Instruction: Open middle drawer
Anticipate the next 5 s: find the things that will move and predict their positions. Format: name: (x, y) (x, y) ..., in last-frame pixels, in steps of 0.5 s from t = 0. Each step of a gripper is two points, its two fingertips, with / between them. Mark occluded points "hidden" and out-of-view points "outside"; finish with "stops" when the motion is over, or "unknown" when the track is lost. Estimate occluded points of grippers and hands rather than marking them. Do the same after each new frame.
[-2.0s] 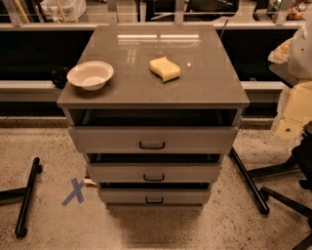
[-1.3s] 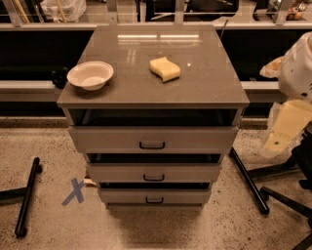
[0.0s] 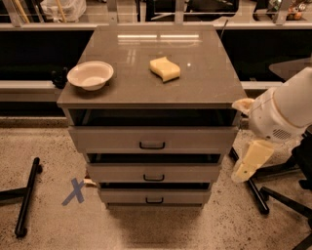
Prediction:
robot gripper: (233, 105)/(236, 179) (211, 130)/(219, 195) (204, 138)/(214, 201) (201, 142)/(208, 204) (199, 146)/(204, 205) (196, 151)/(200, 206) (194, 155)/(197, 208) (191, 158)/(195, 209) (188, 162)/(193, 210) (188, 161)/(192, 208) (188, 160)/(192, 206)

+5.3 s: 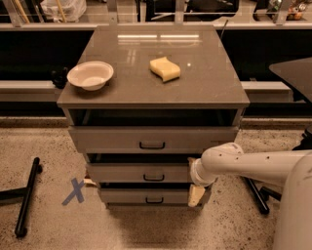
robot gripper: (189, 159)/(192, 205) (188, 158)/(190, 203) (186, 157)/(188, 201) (186, 157)/(186, 199) (185, 159)/(185, 195) (185, 165)/(185, 187) (185, 167)/(185, 183) (187, 163)/(188, 202) (186, 161)/(188, 207) (185, 160)/(186, 202) (182, 165)/(182, 195)

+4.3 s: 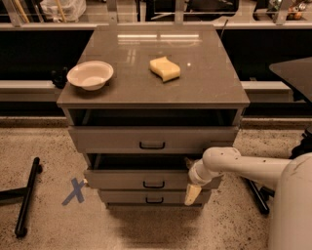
gray drawer with black handle: (154, 173) (154, 173) (154, 174) (153, 177) (153, 179) (153, 181) (153, 182) (153, 182) (153, 182) (153, 183) (153, 189)
robot gripper: (186, 159)/(187, 204) (183, 163)/(184, 197) (182, 167)/(181, 190) (181, 172)/(180, 191) (182, 176)/(181, 194) (182, 180)/(181, 198) (181, 181)/(182, 205) (181, 178)/(184, 213) (181, 175)/(186, 222) (180, 184)/(183, 220) (180, 196)/(182, 221)

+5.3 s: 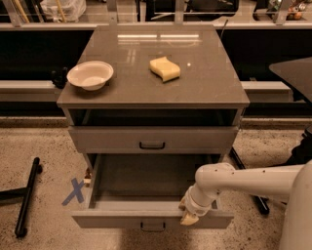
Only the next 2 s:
robot gripper: (180, 207)/(182, 224) (181, 208)/(183, 225) (181, 210)/(183, 227) (183, 209)/(186, 233) (185, 205)/(193, 248)

